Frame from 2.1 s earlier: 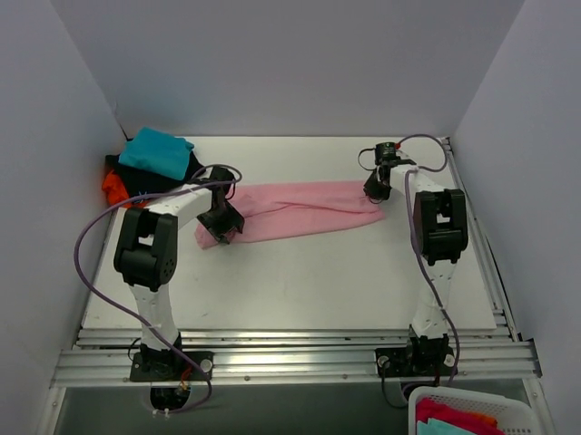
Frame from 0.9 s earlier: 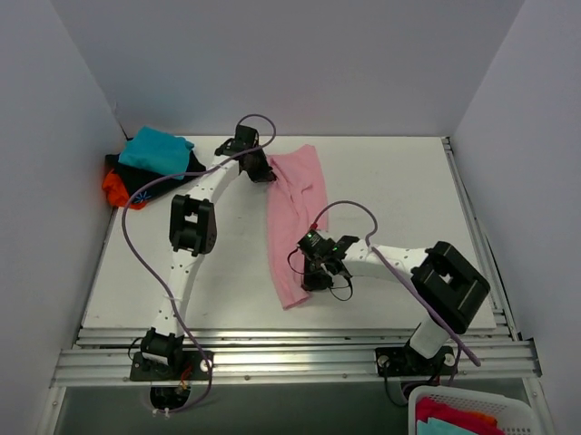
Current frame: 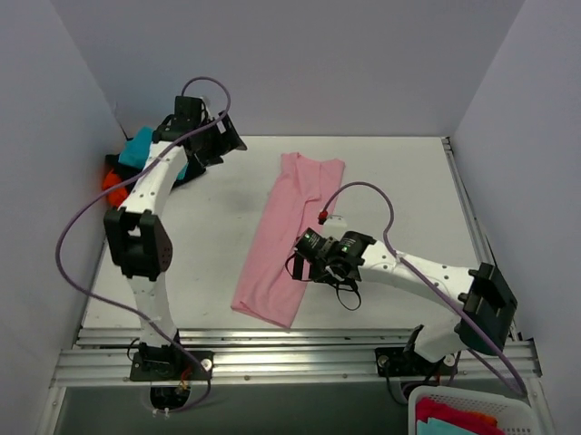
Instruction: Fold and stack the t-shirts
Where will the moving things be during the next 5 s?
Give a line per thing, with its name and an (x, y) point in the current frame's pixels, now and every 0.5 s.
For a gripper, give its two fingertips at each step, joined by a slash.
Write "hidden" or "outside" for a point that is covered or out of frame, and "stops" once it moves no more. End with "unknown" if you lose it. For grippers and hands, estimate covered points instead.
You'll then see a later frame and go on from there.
pink t-shirt: (290, 238) (290, 238) (290, 238) (291, 237) (292, 236) (299, 231) (300, 233) (302, 234) (304, 233) (307, 219) (308, 216)
robot's left gripper: (224, 161)/(246, 148) (215, 273)/(238, 262) (228, 307)/(245, 298) (229, 312)/(242, 305) (241, 305)/(243, 304) (253, 300)/(253, 300) (258, 306)/(258, 306) (258, 307)/(258, 307) (259, 297)/(259, 297) (271, 253)/(271, 253) (282, 225)/(282, 225)
robot's right gripper: (300, 274)/(335, 278) (305, 270)/(334, 280) (294, 264)/(320, 279) (280, 281)/(307, 297) (283, 285)/(309, 301) (308, 305)/(328, 321) (291, 299)/(306, 313) (305, 306)/(306, 307) (307, 302)/(308, 303) (321, 258)/(322, 260) (327, 235)/(329, 236)

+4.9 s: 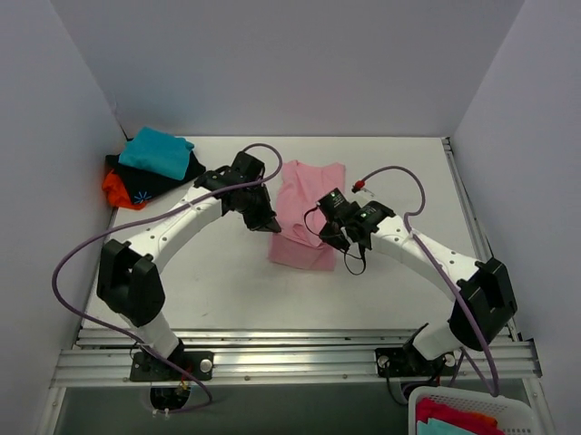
pink t-shirt: (308, 216) (308, 216) (308, 216) (308, 216) (308, 216) (308, 216) (310, 217) (310, 229) (304, 235) (305, 227) (318, 227)
robot's left gripper: (279, 230)/(279, 230) (270, 196)/(293, 184) (232, 212)/(255, 197) (244, 269)/(268, 255) (254, 259)/(276, 244) (261, 257)/(280, 244) (281, 254)/(283, 252) (278, 264)/(278, 264) (273, 260)/(273, 260) (276, 226)/(276, 226) (259, 167)/(276, 149)
robot's right gripper: (326, 239)/(328, 240) (328, 178)/(355, 193) (340, 222)/(369, 239) (327, 254)/(350, 269) (316, 248)/(337, 262) (319, 250)/(331, 258) (328, 260)/(329, 261) (335, 271)/(336, 272) (338, 261)/(340, 262) (339, 235)/(340, 236) (356, 150)/(380, 169)

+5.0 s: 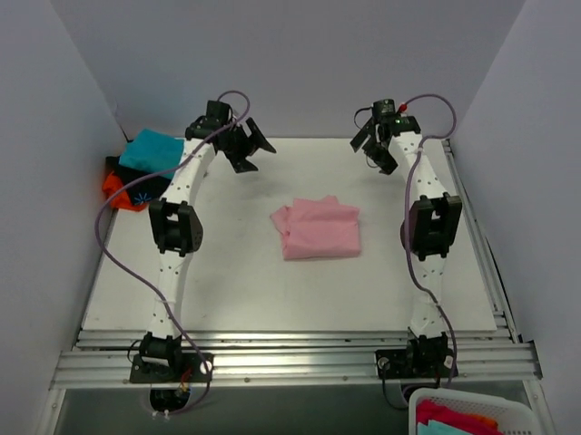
pink t-shirt: (318, 227) (318, 227) (318, 227) (318, 227) (318, 227) (318, 226) (314, 221) (302, 214) (295, 212) stops
robot's left gripper: (259, 167)/(275, 149) (251, 191)/(272, 176) (279, 204)/(301, 191) (286, 203)/(306, 191) (290, 209)/(309, 196) (301, 200)/(301, 199) (301, 195)/(301, 195) (295, 173)/(295, 173) (254, 182)/(269, 163) (245, 187)/(259, 168) (246, 222)/(262, 203)
robot's right gripper: (356, 150)/(380, 169) (348, 186)/(375, 205) (345, 197)/(372, 214) (353, 196)/(381, 214) (364, 201)/(391, 219) (371, 212)/(399, 229) (372, 224)/(399, 240) (372, 228)/(399, 245) (373, 233)/(400, 249) (377, 242)/(406, 258) (380, 247)/(409, 264)

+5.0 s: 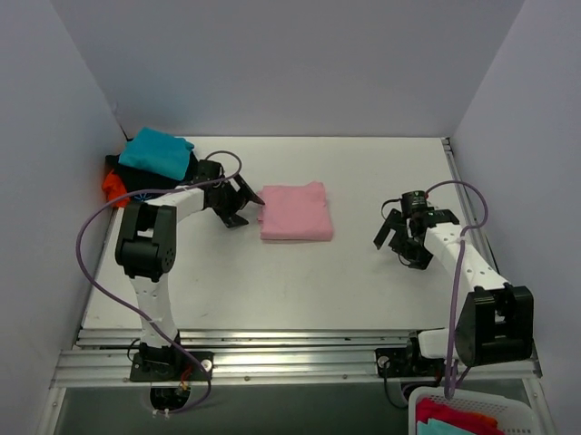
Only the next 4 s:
pink t-shirt: (295, 212) (296, 212) (298, 203) (246, 153) (195, 145) (163, 141) (158, 151) stops
robot's left gripper: (248, 221)/(264, 203) (268, 208)/(270, 206) (274, 192)/(274, 192) (235, 132)/(235, 132) (184, 125)/(184, 125) (133, 128)/(133, 128) (116, 172)/(124, 151) (96, 165)/(106, 140) (164, 163)/(181, 144)
robot's right gripper: (380, 248)/(410, 264) (388, 253)/(419, 271) (391, 250)/(423, 267) (391, 254)/(422, 272) (389, 258)/(421, 274) (380, 263)/(413, 276) (381, 263)/(414, 277) (384, 263)/(417, 279) (372, 220)/(404, 235)

